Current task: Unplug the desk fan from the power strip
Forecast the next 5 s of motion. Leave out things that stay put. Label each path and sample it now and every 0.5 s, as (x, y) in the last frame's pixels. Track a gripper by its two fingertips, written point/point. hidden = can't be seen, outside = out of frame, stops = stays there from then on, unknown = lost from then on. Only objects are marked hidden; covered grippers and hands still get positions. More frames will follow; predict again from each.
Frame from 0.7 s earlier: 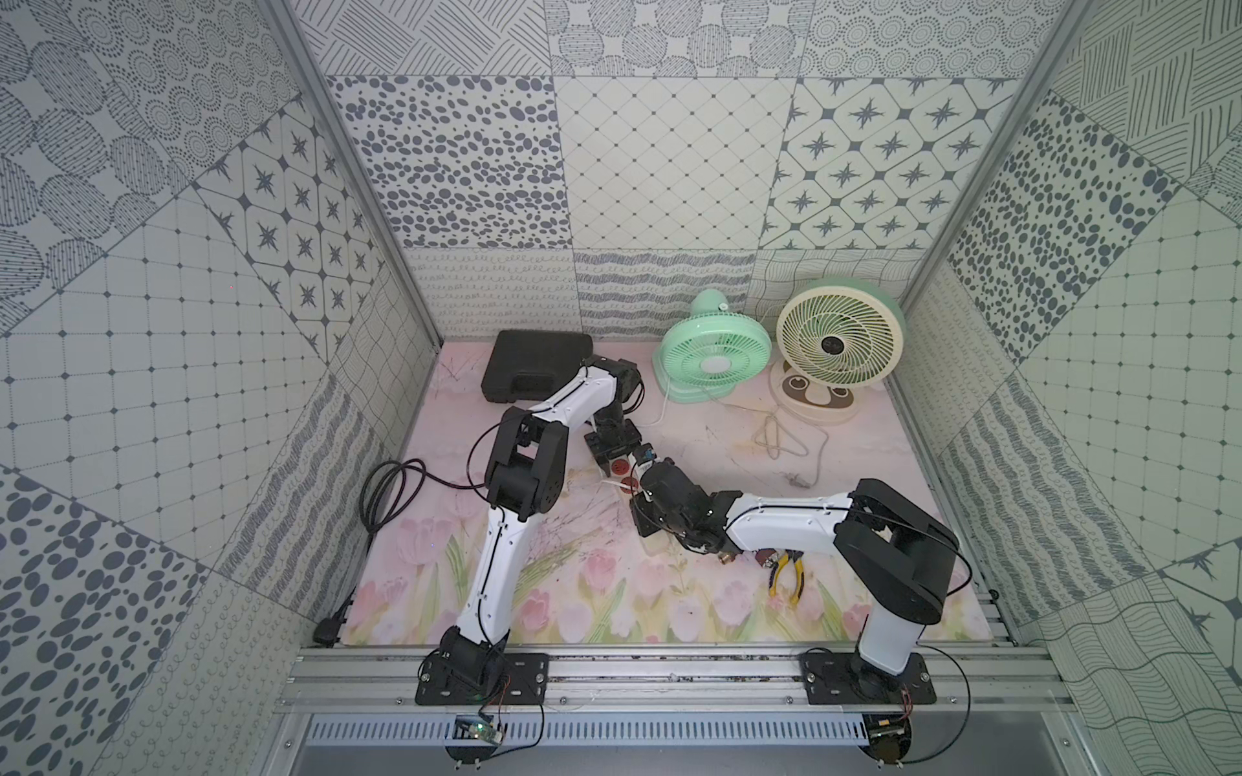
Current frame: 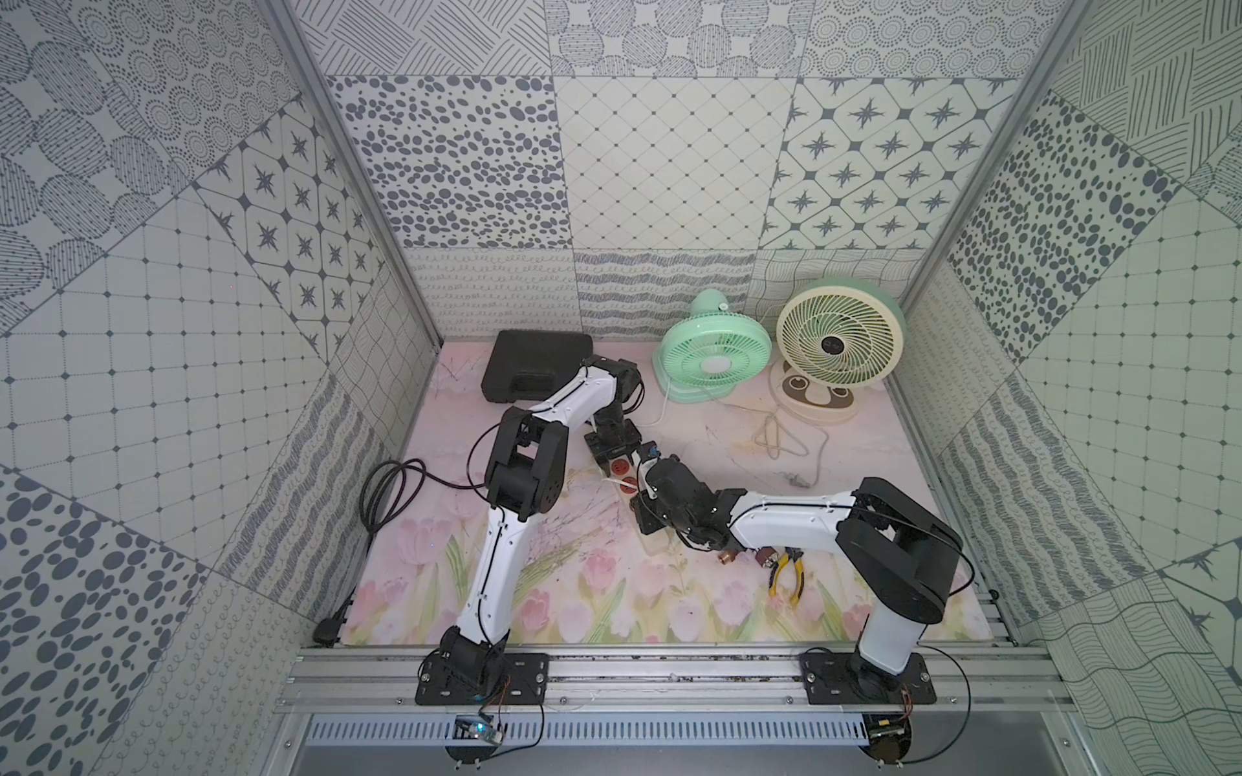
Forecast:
white fan plug: (629, 485) hidden hidden hidden (629, 485) hidden hidden hidden (633, 473) (637, 454) (640, 435)
left gripper: (605, 475)/(635, 466) (605, 475)/(635, 466) (605, 475)/(635, 466) (605, 475)/(635, 466) (605, 475)/(635, 466) (605, 475)/(635, 466) (603, 476)/(636, 466) (596, 473)/(642, 459) (587, 457)/(647, 445) (570, 455)/(632, 443) (546, 471)/(602, 457)
right gripper: (627, 491)/(637, 481) (626, 491)/(637, 481) (625, 491)/(637, 481) (626, 491)/(637, 481) (626, 491)/(637, 481) (625, 491)/(637, 481) (625, 491)/(637, 481) (626, 490)/(637, 480) (629, 483)/(639, 473) (635, 460)/(641, 448) (633, 432)/(636, 418)

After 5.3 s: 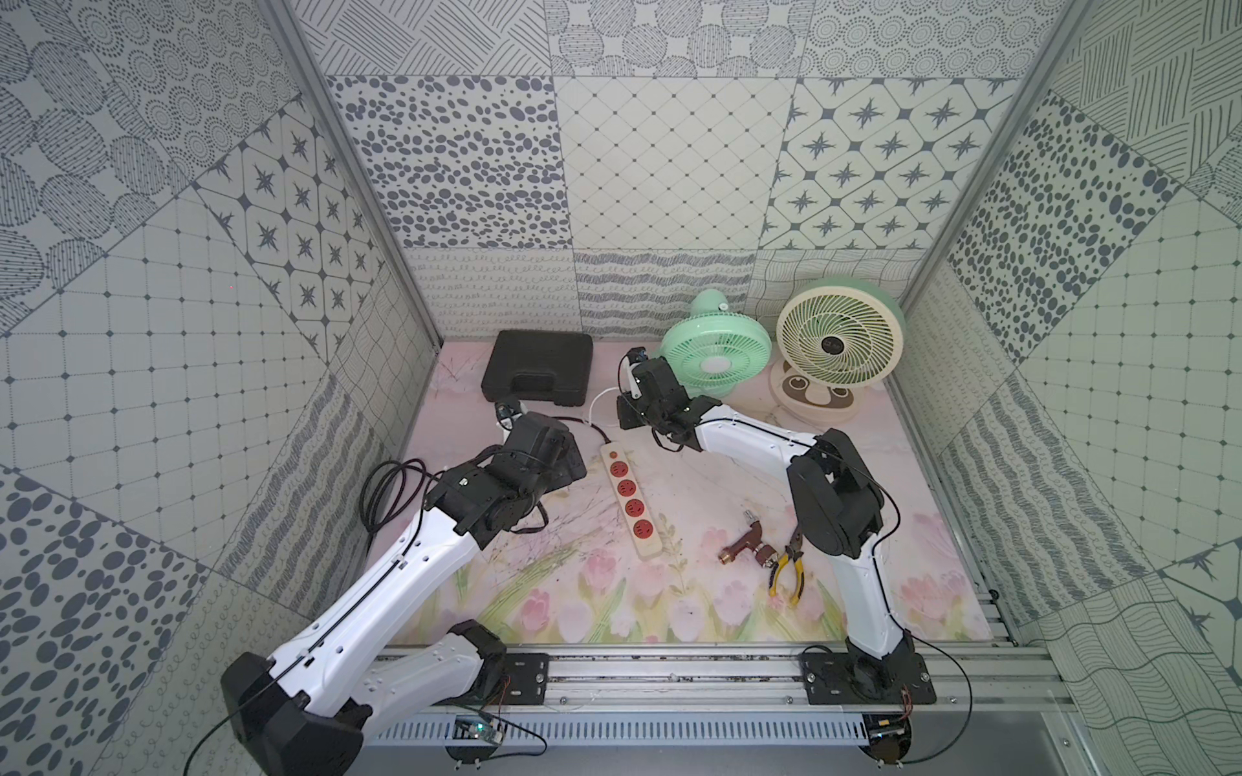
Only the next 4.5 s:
left gripper: (532, 485)/(582, 469) (520, 501)/(567, 487) (523, 497)/(570, 484) (520, 490)/(570, 475) (513, 483)/(566, 468) (496, 485)/(554, 468) (479, 487)/(542, 468) (479, 478)/(540, 463) (484, 467)/(541, 457) (487, 460)/(541, 454)
right gripper: (625, 419)/(627, 405) (619, 415)/(621, 402) (619, 423)/(623, 400) (632, 434)/(636, 406) (658, 444)/(667, 418) (728, 454)/(759, 441) (797, 464)/(851, 465) (807, 458)/(864, 464) (802, 450)/(858, 456) (800, 444)/(854, 452)

